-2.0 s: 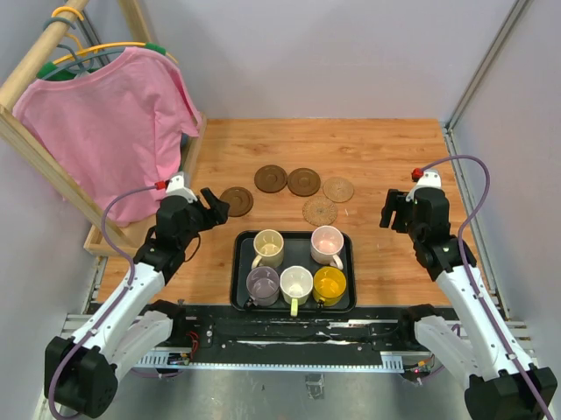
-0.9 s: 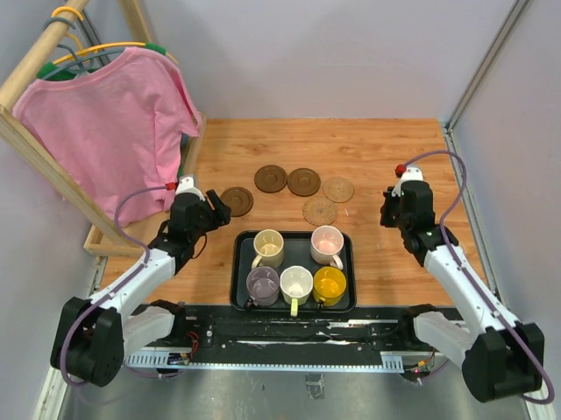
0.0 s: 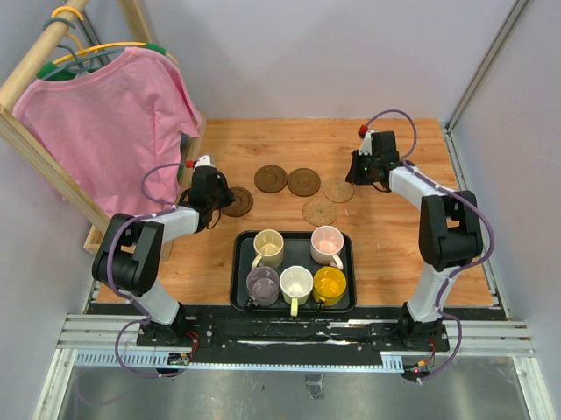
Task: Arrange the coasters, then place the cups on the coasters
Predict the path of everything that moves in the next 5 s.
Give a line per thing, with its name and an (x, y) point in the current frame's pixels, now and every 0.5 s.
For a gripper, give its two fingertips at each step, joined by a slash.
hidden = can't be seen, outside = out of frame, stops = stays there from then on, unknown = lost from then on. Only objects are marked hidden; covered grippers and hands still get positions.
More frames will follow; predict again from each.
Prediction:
brown wooden coaster: (237, 201) (237, 201) (237, 201) (237, 201) (237, 201) (237, 201) (237, 201) (237, 201) (238, 191) (235, 182) (236, 179)
robot's left gripper: (231, 193)/(231, 193) (232, 194)/(232, 194) (232, 195)/(233, 195) (233, 195)/(233, 195) (233, 196)/(233, 196) (233, 197)/(233, 197) (233, 198)/(233, 198) (232, 198)/(234, 197) (238, 187)/(240, 186) (234, 178)/(235, 177) (235, 174)/(236, 173)
robot's right gripper: (346, 179)/(347, 179) (340, 188)/(340, 187) (310, 177)/(310, 177) (307, 185)/(307, 185) (313, 181)/(313, 181) (318, 179)/(318, 179) (318, 179)/(318, 179) (317, 171)/(318, 170) (331, 189)/(333, 189) (335, 197)/(337, 197) (338, 200)/(339, 200)

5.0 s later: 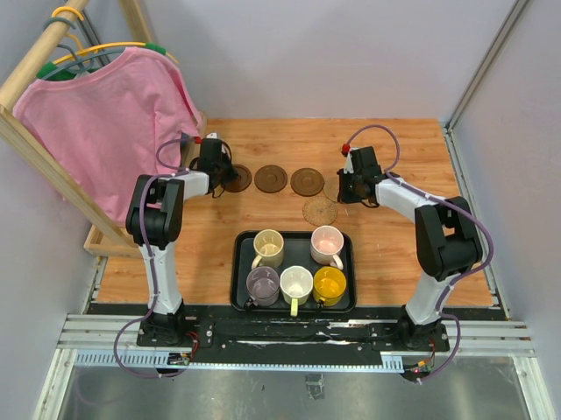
robot's left gripper: (235, 174)/(236, 173) (234, 174)/(236, 174) (233, 177)/(234, 177) (232, 180)/(233, 180) (231, 185)/(232, 184) (234, 176)/(235, 176) (233, 176)/(234, 175) (232, 182)/(233, 181) (232, 186)/(233, 185) (234, 189)/(235, 188) (239, 193)/(240, 193)
robot's right gripper: (338, 200)/(339, 200) (347, 195)/(348, 195) (336, 184)/(337, 184) (318, 191)/(319, 191) (313, 192)/(314, 192) (313, 201)/(314, 201) (311, 200)/(312, 200) (304, 202)/(304, 202) (304, 197)/(305, 197) (323, 193)/(324, 193) (333, 190)/(333, 190)

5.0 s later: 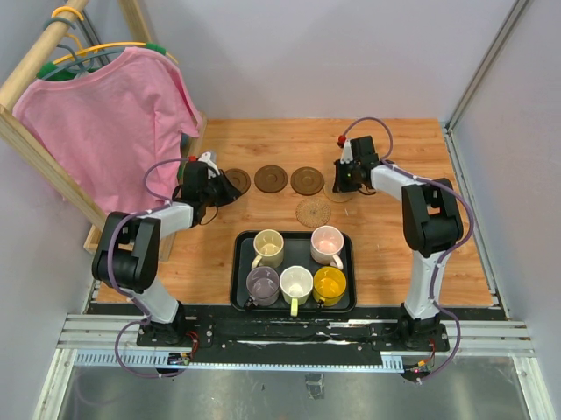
woven rattan coaster: (339, 189) (366, 184) (376, 185) (382, 186) stops
woven rattan coaster: (313, 213) (313, 213) (313, 213) (313, 213) (313, 213) (313, 213) (314, 212) (326, 208) (345, 197) (345, 186) (345, 184)
robot's right gripper: (334, 190)/(334, 190) (362, 185)/(363, 185) (372, 185)/(372, 185) (376, 184)/(377, 185) (362, 166)/(362, 166) (320, 199)/(320, 199) (315, 215)/(315, 215) (329, 211)/(329, 211) (349, 198)/(350, 198) (347, 188)/(347, 188) (348, 187)/(349, 187)

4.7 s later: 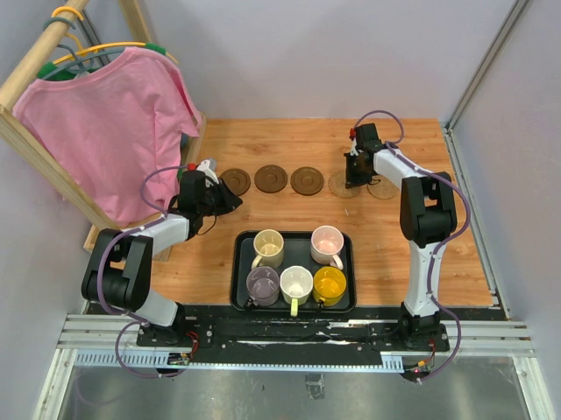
robot's right gripper: (348, 187)/(348, 187) (349, 187)/(349, 187) (348, 185)/(349, 185) (351, 173)/(354, 173) (379, 186)/(381, 186) (383, 190)/(384, 190) (383, 188)/(384, 188) (381, 187)/(381, 187) (380, 186)/(380, 186) (382, 178)/(384, 178) (394, 166)/(398, 166)

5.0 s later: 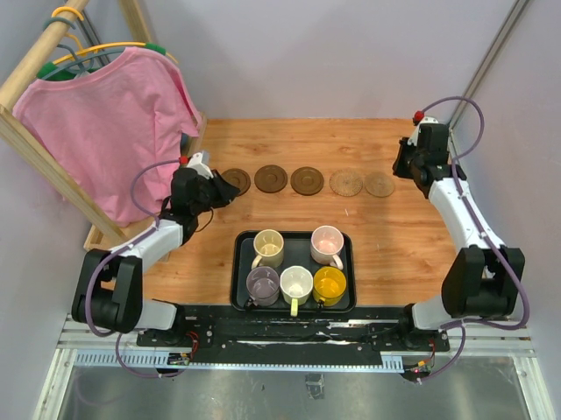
robot's left gripper: (238, 190)/(239, 189) (228, 187)/(230, 186) (226, 201)/(227, 201) (230, 204)/(230, 204) (230, 203)/(231, 202) (229, 200)/(230, 200) (229, 198)/(229, 198) (227, 198)/(228, 198) (216, 183)/(228, 179) (212, 180)/(228, 176) (212, 190)/(229, 187)
robot's right gripper: (395, 166)/(398, 167) (398, 182)/(401, 183) (402, 182)/(404, 182) (409, 183)/(411, 184) (409, 183)/(411, 184) (409, 184)/(411, 184) (408, 185)/(411, 186) (407, 186)/(410, 187) (401, 178)/(415, 186) (407, 189)/(417, 196) (409, 208)/(421, 212)

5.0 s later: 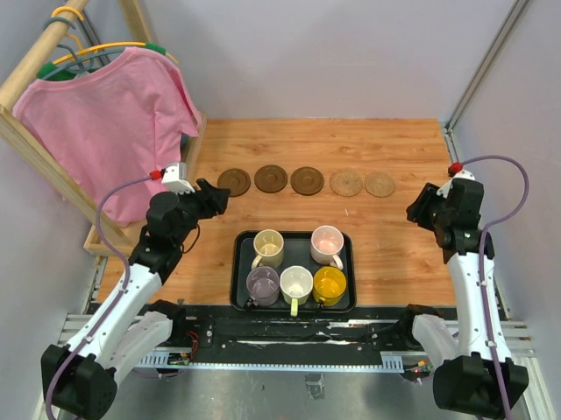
pink mug: (327, 246) (327, 246) (327, 246) (326, 245) (325, 244) (326, 243) (327, 241) (330, 231) (342, 213) (372, 182) (385, 171)
robot's left gripper: (212, 191)/(229, 189) (230, 220)/(249, 221) (240, 236)/(260, 240) (247, 244)/(265, 248) (250, 252)/(268, 258) (250, 255)/(268, 260) (249, 255)/(267, 259) (248, 254)/(267, 258) (246, 251)/(265, 254) (244, 235)/(264, 238) (242, 227)/(262, 228)
robot's right gripper: (408, 209)/(420, 213) (377, 230)/(394, 232) (339, 250)/(359, 246) (329, 256)/(347, 251) (328, 258)/(344, 254) (328, 262)/(337, 260) (334, 261)/(337, 260) (335, 258)/(338, 256) (346, 234)/(350, 233) (380, 198)/(384, 198) (386, 190)/(390, 191)

